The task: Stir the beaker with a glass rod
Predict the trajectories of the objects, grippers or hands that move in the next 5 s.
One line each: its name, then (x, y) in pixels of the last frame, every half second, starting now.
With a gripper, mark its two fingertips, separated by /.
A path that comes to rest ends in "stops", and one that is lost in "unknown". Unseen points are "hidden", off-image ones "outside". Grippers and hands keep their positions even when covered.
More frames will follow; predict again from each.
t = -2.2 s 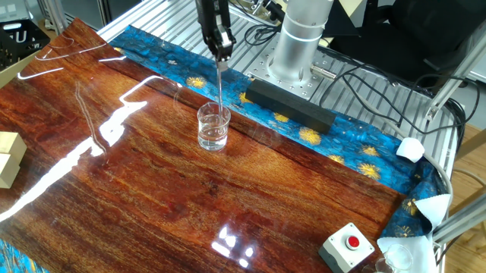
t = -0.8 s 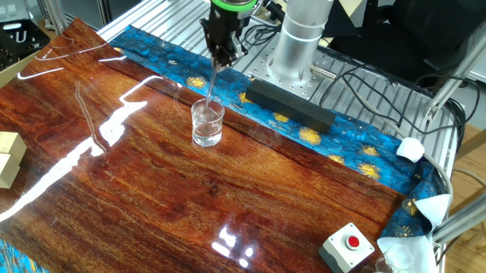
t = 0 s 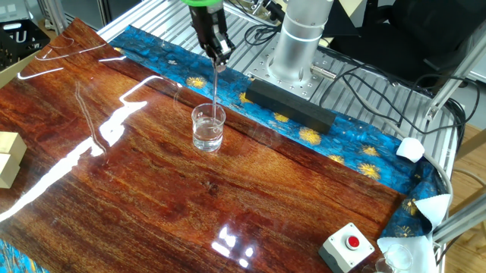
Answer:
glass stirring rod: (215, 88) (214, 88) (210, 90) (210, 91) (210, 89) (211, 89) (224, 90) stops
gripper: (220, 69)/(218, 67) (219, 70)/(218, 69) (218, 74)/(216, 72) (218, 74)/(217, 72) (219, 73)/(218, 71) (219, 71)/(218, 69) (220, 73)/(216, 68) (222, 75)/(213, 65) (217, 75)/(210, 70) (205, 92)/(205, 92) (203, 110)/(203, 110)

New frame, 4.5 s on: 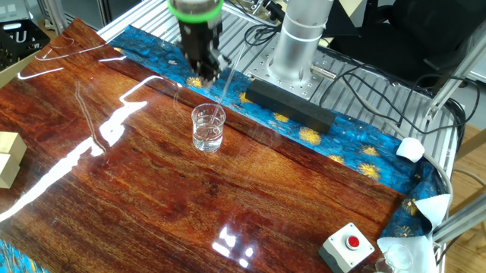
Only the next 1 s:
gripper: (205, 91)/(205, 91) (203, 110)/(203, 110) (203, 114)/(203, 114)

